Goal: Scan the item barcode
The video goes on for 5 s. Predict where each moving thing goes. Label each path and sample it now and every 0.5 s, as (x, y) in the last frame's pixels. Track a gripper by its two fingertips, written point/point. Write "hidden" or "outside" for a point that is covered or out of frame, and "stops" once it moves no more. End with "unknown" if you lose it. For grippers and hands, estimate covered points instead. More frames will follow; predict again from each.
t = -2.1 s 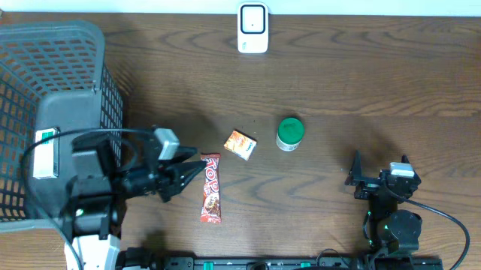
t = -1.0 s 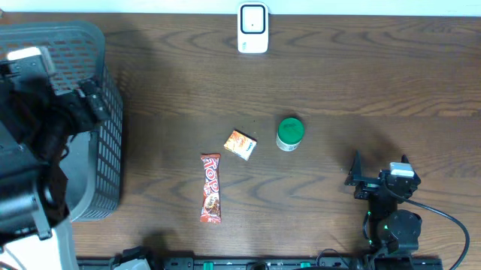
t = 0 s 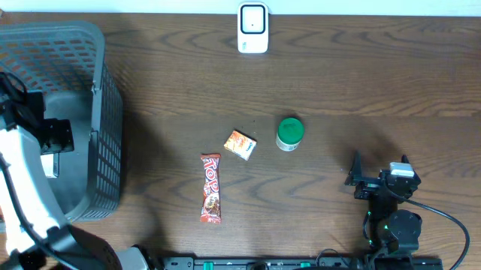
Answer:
white and green medicine box: (46, 153) (49, 151) (51, 149) (54, 147) (54, 146) (48, 143) (85, 118) (131, 104) (205, 131) (235, 155) (238, 171)
robot's left gripper: (16, 148)/(63, 142) (14, 162)/(56, 152) (30, 163)/(68, 154) (45, 157)/(69, 151) (49, 154)/(67, 149) (42, 148)/(59, 142) (32, 103)/(50, 96) (135, 106)/(149, 107) (207, 131)/(219, 136) (230, 157)/(242, 161) (230, 167)/(242, 175)

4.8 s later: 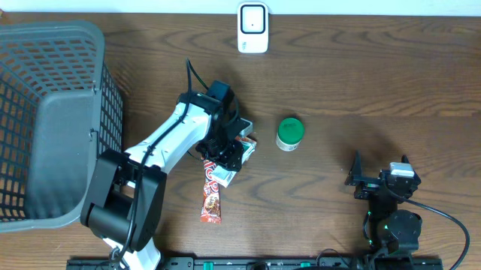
white and green medicine box: (234, 162) (245, 185) stops
robot's left gripper: (227, 164)/(238, 169) (239, 183)/(250, 193) (232, 134)/(256, 159) (138, 50)/(187, 64) outside/(89, 1) (28, 19)/(89, 34) (17, 64)/(94, 70) (10, 115)/(97, 119) outside/(94, 166) (18, 265)/(121, 268) (26, 266)/outside
robot's right gripper: (358, 151)/(400, 156) (358, 151)/(400, 156) (358, 151)/(400, 156) (358, 151)/(400, 156) (358, 151)/(400, 156) (358, 151)/(400, 156) (358, 151)/(400, 156) (355, 152)/(396, 156) (356, 158)/(398, 159) (386, 175)/(435, 177) (379, 179)/(427, 180)

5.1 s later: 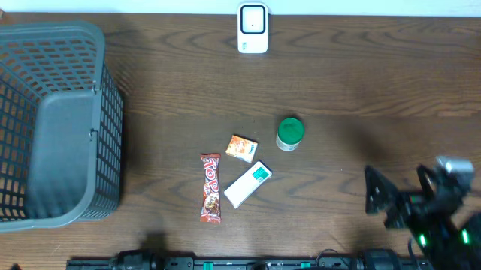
small jar with green lid: (289, 134) (289, 134) (289, 134) (289, 134) (289, 134) (289, 134) (289, 134) (290, 135) (290, 139) (285, 145) (281, 155)
robot's left gripper: (20, 262)/(117, 268) (63, 191)/(123, 188) (83, 156)/(133, 150) (80, 153)/(131, 146) (81, 151)/(132, 146) stops
robot's right gripper: (368, 163)/(415, 163) (353, 135)/(399, 131) (320, 129)/(361, 122) (283, 116)/(322, 111) (276, 128)/(311, 125) (270, 137)/(304, 136) (270, 140)/(302, 138) (275, 139)/(297, 138) (275, 147)/(297, 146) (269, 152)/(291, 151) (267, 162)/(288, 162)

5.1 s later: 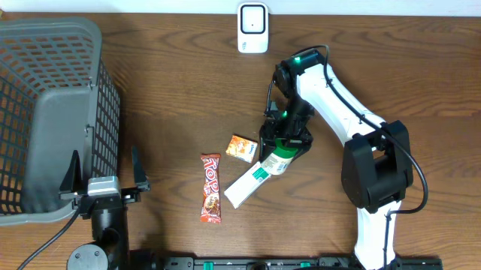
small jar with green lid: (280, 157) (272, 157) (259, 135) (258, 73) (256, 28) (257, 14) (288, 24) (363, 57) (438, 89) (469, 117) (476, 127)
robot's right gripper: (263, 161)/(284, 163) (255, 161)/(276, 165) (240, 133)/(258, 134) (234, 73)/(250, 68) (244, 20)/(262, 10) (247, 16)/(266, 8) (248, 23)/(267, 16) (291, 32)/(314, 27) (427, 79)/(455, 87) (456, 123)/(473, 138) (432, 101)/(454, 125)

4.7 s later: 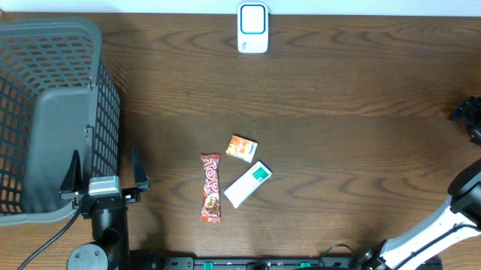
white and green medicine box: (248, 184) (248, 184) (248, 184) (248, 184) (248, 184) (248, 185) (248, 185) (253, 188) (264, 194) stops
robot's right gripper: (453, 119)/(473, 138) (393, 74)/(421, 94) (260, 108)/(293, 106) (234, 134)/(271, 147) (240, 161)/(271, 179) (237, 162)/(266, 183) (238, 173)/(256, 186) (245, 181)/(255, 189) (260, 189)/(269, 198) stops

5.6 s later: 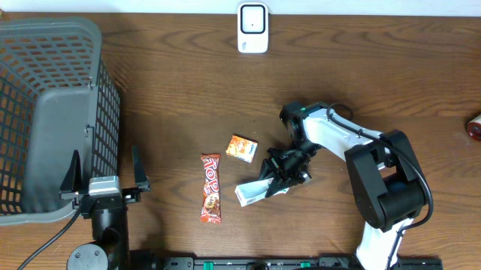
white and green medicine box: (262, 190) (257, 176) (245, 167) (233, 128) (234, 77) (241, 31) (249, 3) (257, 4) (289, 27) (337, 66) (384, 104)
robot's right gripper: (260, 185)/(265, 194) (260, 178)/(263, 187) (241, 158)/(247, 167) (219, 113)/(225, 120) (229, 72)/(237, 75) (250, 23)/(254, 27) (260, 4)/(263, 11) outside (276, 16)/(280, 22) (381, 68)/(393, 78) (422, 128)/(437, 143)

